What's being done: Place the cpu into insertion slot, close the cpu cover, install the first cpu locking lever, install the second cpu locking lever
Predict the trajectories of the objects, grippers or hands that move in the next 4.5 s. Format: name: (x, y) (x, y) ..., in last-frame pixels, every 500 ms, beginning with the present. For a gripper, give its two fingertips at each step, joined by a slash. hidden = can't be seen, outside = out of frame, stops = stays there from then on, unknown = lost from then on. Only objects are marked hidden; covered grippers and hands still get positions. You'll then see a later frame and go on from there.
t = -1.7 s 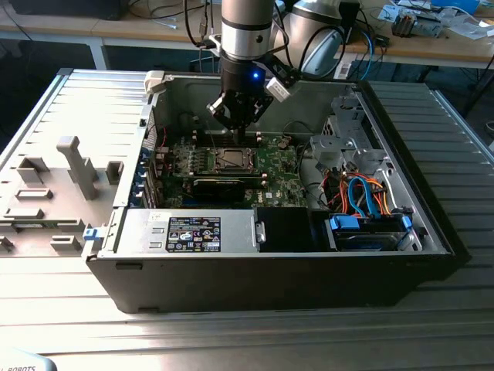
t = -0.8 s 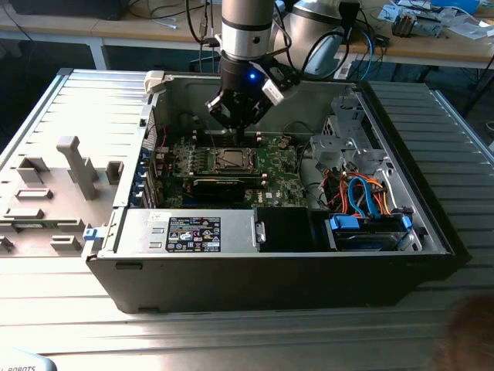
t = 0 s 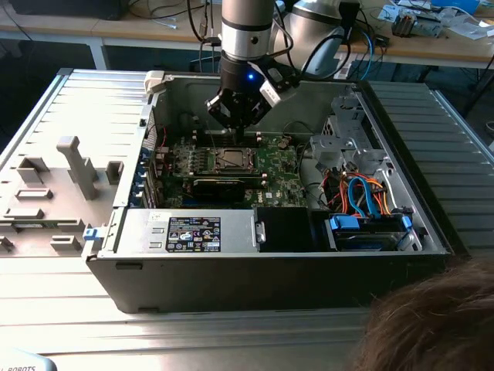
gripper: (238, 141)/(238, 141) (238, 142)/(238, 142) (238, 142)/(238, 142) (238, 142)/(238, 142) (238, 142)/(238, 142) (236, 140)/(236, 140) (232, 140)/(232, 140) (229, 140)/(229, 140) stops

